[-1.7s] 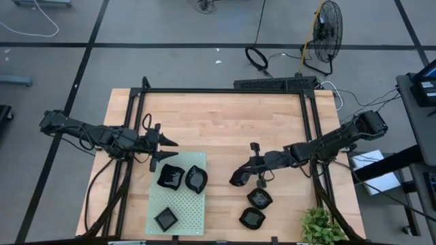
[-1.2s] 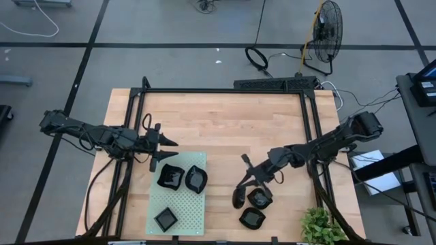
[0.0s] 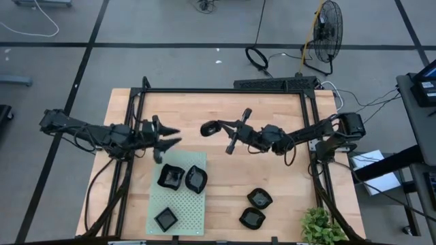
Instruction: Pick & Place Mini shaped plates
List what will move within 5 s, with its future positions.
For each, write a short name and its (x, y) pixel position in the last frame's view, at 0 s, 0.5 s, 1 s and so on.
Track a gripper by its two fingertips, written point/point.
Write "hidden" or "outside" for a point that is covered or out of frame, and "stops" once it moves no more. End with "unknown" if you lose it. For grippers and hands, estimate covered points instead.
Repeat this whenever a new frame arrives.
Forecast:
black leaf-shaped dish: (211, 128) (210, 128) (208, 126) (199, 133) (193, 162) (194, 179) stops
robot's left gripper: (180, 132)/(181, 140) (197, 130)/(200, 138) (197, 121)/(201, 127) (192, 123)/(192, 123) (186, 161)/(186, 161) (191, 172)/(191, 172) (191, 170)/(192, 172) (191, 164)/(191, 174) (177, 136)/(180, 145) (175, 138)/(178, 148) (175, 138)/(177, 148)
robot's right gripper: (218, 121)/(218, 121) (216, 120)/(216, 120) (216, 120)/(216, 120) (213, 132)/(215, 128) (214, 146)/(218, 136) (214, 146)/(218, 137) (214, 146)/(218, 138) (215, 149)/(218, 140) (237, 177)/(238, 168) (253, 194)/(254, 186) (258, 191)/(260, 184)

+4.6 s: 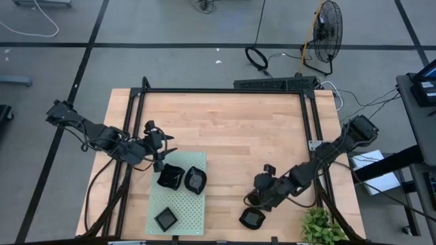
black leaf-shaped dish: (260, 198) (260, 198) (258, 199) (248, 193) (238, 149) (227, 130) (220, 124) (218, 125) (215, 126) (202, 149) (193, 178)
robot's left gripper: (175, 138)/(177, 148) (175, 138)/(177, 148) (175, 138)/(177, 148) (175, 138)/(177, 148) (175, 138)/(178, 148) (195, 134)/(199, 143) (208, 125)/(213, 133) (210, 121)/(215, 128) (211, 123)/(211, 124) (196, 132)/(196, 132) (189, 171)/(189, 171)
robot's right gripper: (252, 194)/(254, 185) (259, 193)/(261, 185) (260, 192)/(261, 190) (247, 188)/(247, 188) (242, 142)/(242, 142) (229, 120)/(229, 120) (226, 117)/(226, 117) (225, 119)/(225, 119) (222, 126)/(223, 123) (219, 134)/(223, 125) (219, 134)/(223, 126)

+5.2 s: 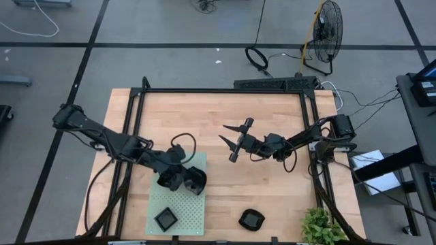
robot's left gripper: (191, 174)/(191, 175) (191, 172)/(191, 174) (194, 168)/(194, 170) (188, 194)/(185, 203) (190, 188)/(187, 200) (193, 187)/(191, 197) (195, 184)/(194, 194) (205, 181)/(203, 191) (203, 166)/(202, 175) (199, 158)/(199, 167) (196, 160)/(196, 169)

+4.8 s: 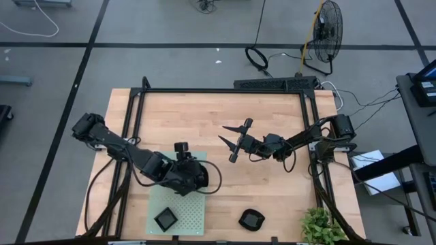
robot's left gripper: (196, 158)/(197, 167) (194, 165)/(194, 174) (186, 180)/(185, 189) (190, 184)/(188, 194) (192, 180)/(190, 189) (191, 186)/(191, 187) (195, 189)/(195, 189) (197, 185)/(197, 185) (198, 181)/(199, 185) (199, 174)/(201, 182) (200, 172)/(200, 180)

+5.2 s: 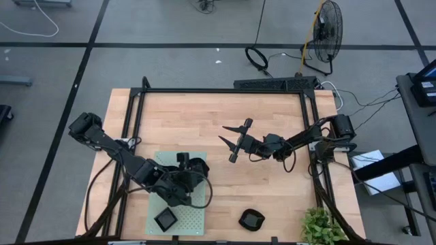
black leaf-shaped dish: (251, 220) (251, 220) (251, 220) (251, 220) (251, 220) (251, 220) (251, 220) (251, 220) (251, 220) (246, 216) (234, 207)
robot's left gripper: (202, 171)/(202, 179) (202, 161)/(203, 169) (194, 142)/(196, 148) (191, 152)/(192, 159) (192, 155)/(193, 162) (188, 162)/(188, 171) (172, 164)/(170, 172) (163, 148)/(162, 156) stops
robot's right gripper: (219, 135)/(222, 127) (219, 135)/(222, 127) (219, 135)/(222, 127) (219, 135)/(222, 127) (219, 135)/(222, 127) (218, 136)/(222, 128) (231, 178)/(233, 169) (244, 214)/(246, 208) (251, 212)/(251, 208) (247, 209)/(247, 209) (233, 200)/(233, 200)

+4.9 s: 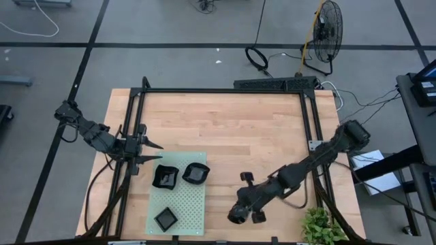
black leaf-shaped dish: (238, 214) (217, 182) (200, 175) (198, 174) (197, 174) (196, 174) (195, 171) stops
robot's right gripper: (237, 204)/(237, 204) (215, 172)/(215, 172) (198, 167)/(198, 167) (198, 168)/(197, 166) (195, 166)/(192, 159) (207, 197)/(203, 191) (200, 184)/(198, 178) (195, 160)/(196, 153) (197, 161)/(198, 154) (200, 182)/(198, 176) (205, 190)/(203, 184)

